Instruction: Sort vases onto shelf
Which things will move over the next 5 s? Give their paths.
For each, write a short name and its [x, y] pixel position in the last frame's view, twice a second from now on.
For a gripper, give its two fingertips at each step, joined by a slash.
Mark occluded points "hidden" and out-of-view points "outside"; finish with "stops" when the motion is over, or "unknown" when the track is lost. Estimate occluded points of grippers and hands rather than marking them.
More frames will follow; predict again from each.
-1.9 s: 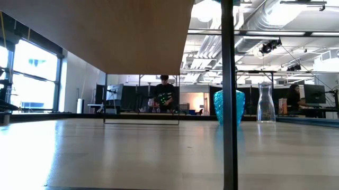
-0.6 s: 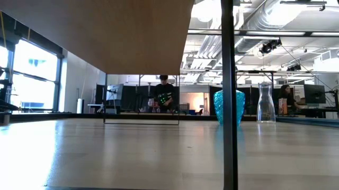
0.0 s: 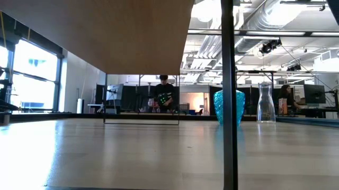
robot's left gripper: [77, 0]/[77, 0] [78, 2]/[78, 2] [88, 10]/[88, 10] outside [106, 1]/[106, 1] [111, 14]/[111, 14] [112, 22]/[112, 22] [110, 22]/[110, 22] [107, 36]/[107, 36] [110, 35]/[110, 35] [112, 34]/[112, 34]
robot's right gripper: outside outside outside [143, 0]/[143, 0] [140, 5]/[140, 5] [140, 9]/[140, 9] [139, 6]/[139, 6] [134, 14]/[134, 14] stops

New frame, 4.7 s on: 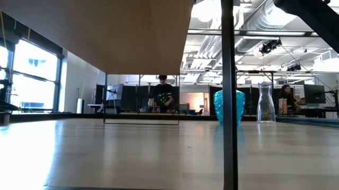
robot's left gripper: [112, 34]/[112, 34] [112, 34]/[112, 34] [112, 34]/[112, 34] [112, 34]/[112, 34] [114, 36]/[114, 36] [117, 35]/[117, 35] [111, 37]/[111, 37] [115, 39]/[115, 39] [124, 49]/[124, 49] [114, 38]/[114, 38] [110, 28]/[110, 28]
robot's right gripper: [133, 15]/[133, 15] [133, 15]/[133, 15] [134, 14]/[133, 18] [128, 7]/[127, 12] outside [174, 12]/[174, 12] [196, 31]/[196, 31] stops

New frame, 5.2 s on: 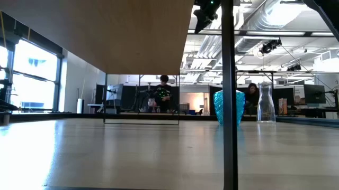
robot's left gripper: [115, 28]/[115, 28] [120, 37]/[120, 37] [123, 39]/[123, 39] [121, 32]/[121, 32] [125, 24]/[125, 24] [126, 26]/[126, 26] [127, 31]/[127, 31] [128, 32]/[128, 32] [129, 31]/[129, 31] [120, 44]/[120, 44] [124, 44]/[124, 44]

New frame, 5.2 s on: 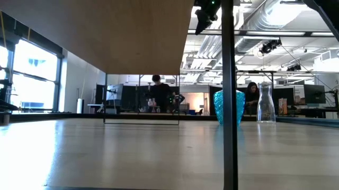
robot's left gripper: [127, 42]/[127, 42] [127, 41]/[127, 41] [126, 38]/[126, 38] [102, 18]/[102, 18] [101, 24]/[101, 24] [112, 21]/[112, 21] [116, 17]/[116, 17] [117, 17]/[117, 17] [120, 13]/[120, 13] [111, 25]/[111, 25] [97, 18]/[97, 18]
robot's right gripper: [196, 35]/[196, 35] [196, 35]/[196, 35] [196, 35]/[196, 35] [197, 36]/[197, 36] [197, 36]/[197, 36] [197, 36]/[197, 36] [197, 36]/[197, 36] [197, 36]/[197, 36] [196, 35]/[196, 35] [197, 36]/[197, 36] [212, 44]/[212, 44]

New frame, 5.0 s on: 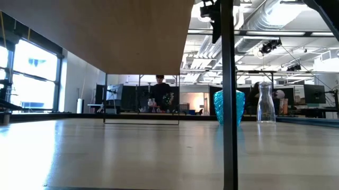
blue textured glass vase: [229, 106] [229, 106] [229, 106] [229, 106] [229, 106] [221, 104] [221, 105] [223, 106] [226, 105] [221, 85] [215, 66]
robot's left gripper: [97, 18]/[97, 18] outside [69, 3]/[69, 3] [66, 5]/[66, 5] stops
robot's right gripper: [212, 44]/[212, 44] [213, 49]/[213, 49] [234, 68]/[234, 68] [221, 65]/[223, 69] [224, 70]/[225, 74] [221, 84]/[223, 88] [217, 84]/[220, 87] [219, 94]/[220, 95] [226, 94]/[226, 95] [232, 75]/[232, 76] [215, 44]/[215, 45]

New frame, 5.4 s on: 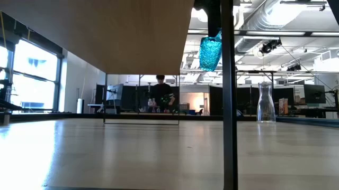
robot's left gripper: [64, 3]/[64, 3] [64, 3]/[64, 3] [64, 3]/[64, 3] [64, 3]/[64, 3] outside outside outside outside outside outside outside
robot's right gripper: [211, 37]/[212, 38] [208, 33]/[209, 33] outside outside outside outside outside outside outside outside outside

